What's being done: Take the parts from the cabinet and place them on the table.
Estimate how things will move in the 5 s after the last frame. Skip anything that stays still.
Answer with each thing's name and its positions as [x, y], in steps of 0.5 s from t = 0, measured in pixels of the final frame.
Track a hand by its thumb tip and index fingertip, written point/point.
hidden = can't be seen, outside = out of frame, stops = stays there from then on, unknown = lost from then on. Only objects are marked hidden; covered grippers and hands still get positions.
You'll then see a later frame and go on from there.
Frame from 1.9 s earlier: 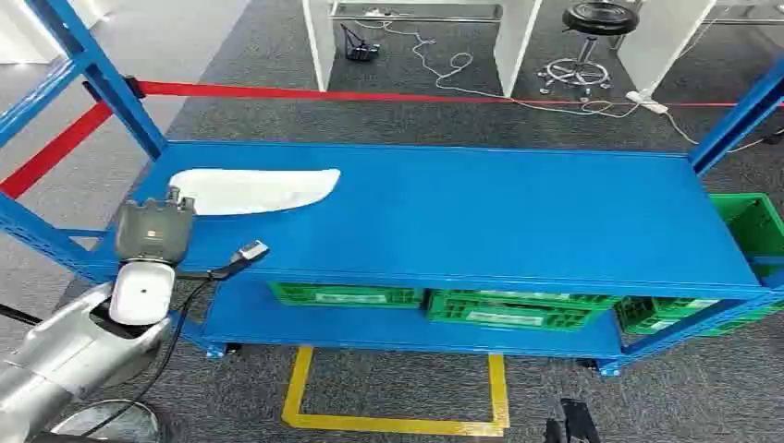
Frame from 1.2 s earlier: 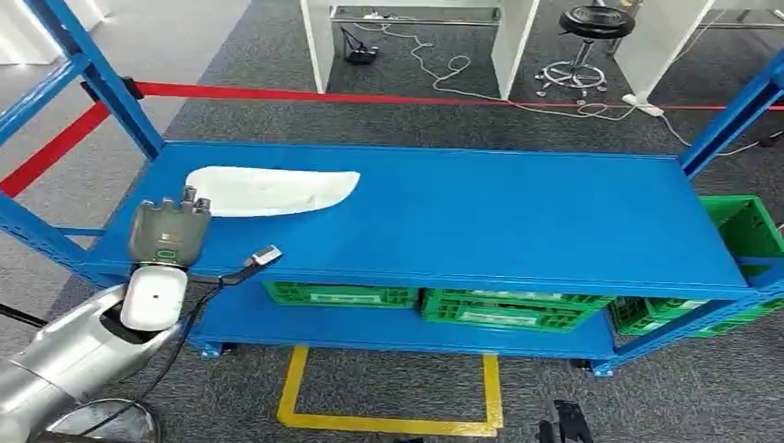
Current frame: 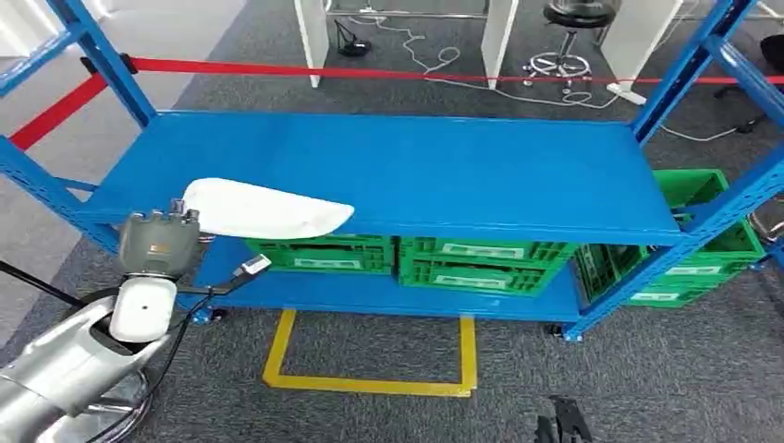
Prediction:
white curved plastic part: [263, 209] [262, 224] [262, 238] [258, 250] [245, 249] [231, 249] [220, 247] [211, 245] [184, 251] [166, 258] [164, 264]
left robot hand: [194, 225]/[192, 214] [194, 230]/[193, 218] [194, 235]/[193, 222] [191, 238]/[191, 225] [175, 238]/[175, 225] [160, 237]/[160, 224] [146, 235]/[146, 223] [130, 235]/[130, 223] [98, 246]/[98, 234] [76, 255]/[77, 243] [72, 259]/[73, 247]

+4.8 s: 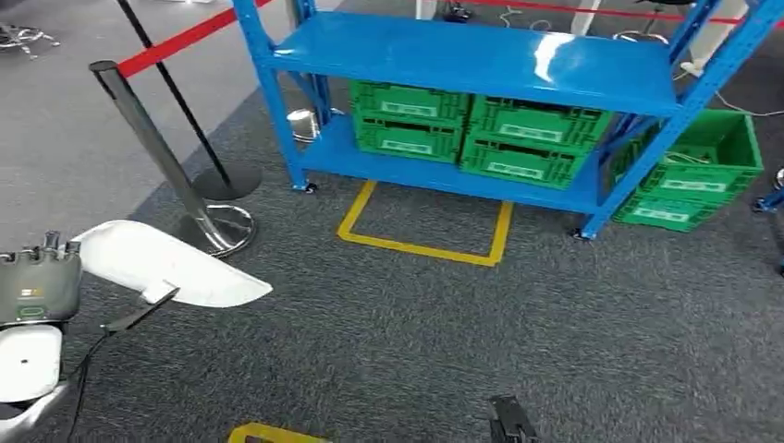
white curved plastic part: [164, 264] [163, 264] [160, 264] [153, 269] [144, 273] [134, 278] [131, 282] [130, 283] [132, 282] stops
left robot hand: [74, 258]/[74, 246] [71, 260]/[71, 247] [68, 262]/[69, 249] [62, 266]/[63, 254] [53, 271]/[54, 259] [42, 277]/[44, 264] [39, 282]/[40, 269] [40, 283]/[41, 271] [43, 282]/[44, 271] stops
standing person's hand: outside outside outside [49, 121]/[42, 126] [100, 105]/[93, 110] [179, 80]/[172, 85] [241, 65]/[234, 69] [339, 53]/[333, 58] [425, 54]/[420, 58] [536, 66]/[530, 68] [651, 81]/[640, 85]

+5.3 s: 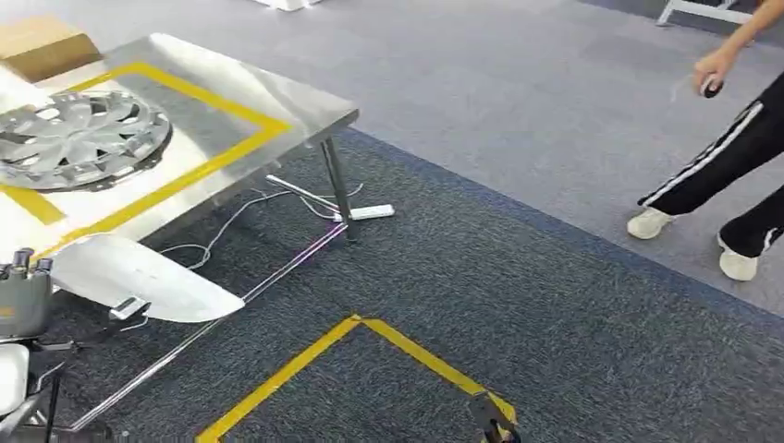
white curved plastic part: [138, 279] [170, 265] [187, 256] [181, 259] [169, 266] [157, 274] [143, 283] [130, 292] [95, 255] [107, 256] [129, 266]
left robot hand: [47, 277]/[47, 264] [84, 262]/[85, 250] [104, 251]/[105, 239] [97, 256]/[99, 244] [82, 267]/[84, 255] [67, 277]/[70, 265] [52, 287]/[55, 275] [37, 297]/[41, 285] outside [9, 240]/[21, 225] [25, 245]/[37, 230]

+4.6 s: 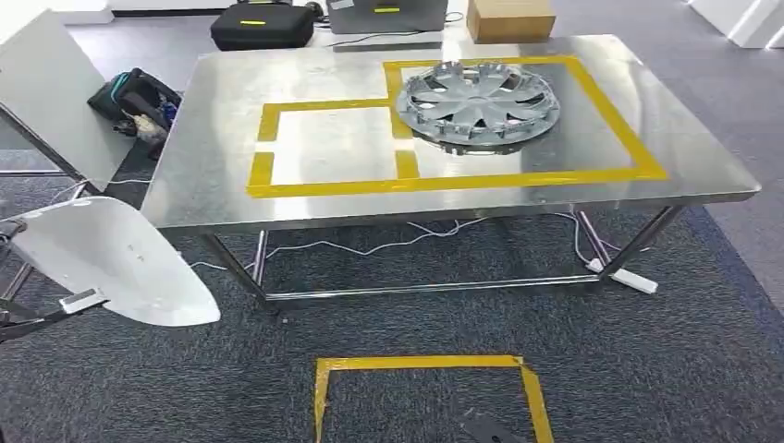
white curved plastic part: [115, 262] [134, 268] [154, 273] [168, 278] [165, 278] [167, 286] [167, 301] [164, 303] [162, 304] [182, 299] [217, 289]
left robot hand: [9, 240]/[21, 225] [31, 246]/[43, 232] [53, 253]/[65, 239] [70, 259]/[82, 245] [65, 262]/[77, 248] [71, 267]/[85, 253] [77, 275]/[92, 261] [70, 278]/[84, 263] [62, 280]/[77, 266] [84, 273]/[98, 259] [125, 259]/[140, 246]

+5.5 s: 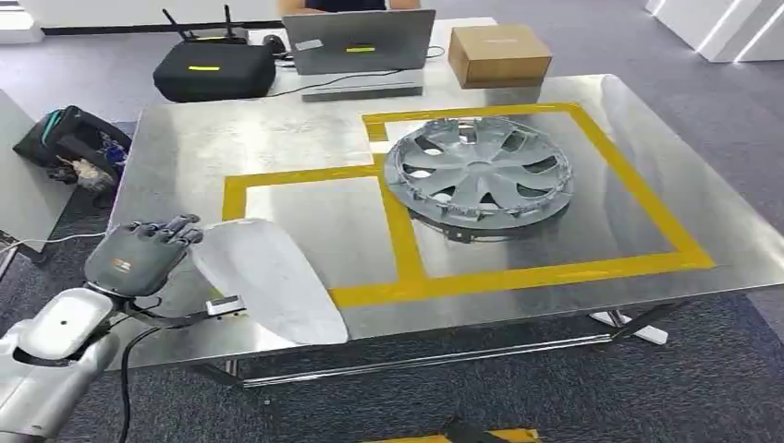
white curved plastic part: [268, 280] [293, 281] [295, 269] [297, 257] [305, 251] [314, 247] [317, 242] [294, 233] [308, 208] [297, 186] [302, 160]
left robot hand: [190, 250]/[201, 235] [222, 242]/[234, 228] [257, 236]/[255, 195] [292, 229]/[275, 163] [283, 227]/[258, 158] [262, 226]/[232, 159] [233, 231]/[200, 168] [221, 231]/[181, 170] [209, 230]/[165, 170] [209, 236]/[165, 176] [196, 242]/[152, 185]

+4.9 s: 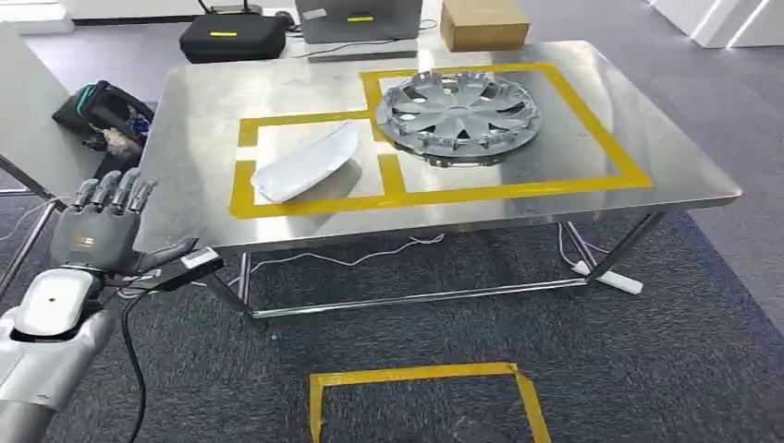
white curved plastic part: [306, 164] [285, 144] [283, 127] [277, 106] [293, 93] [296, 87] [313, 84] [347, 81] [457, 83] [564, 91] [668, 106]
left robot hand: [197, 240]/[153, 182] [190, 251]/[149, 193] [107, 306]/[51, 257] outside outside outside outside outside outside outside outside

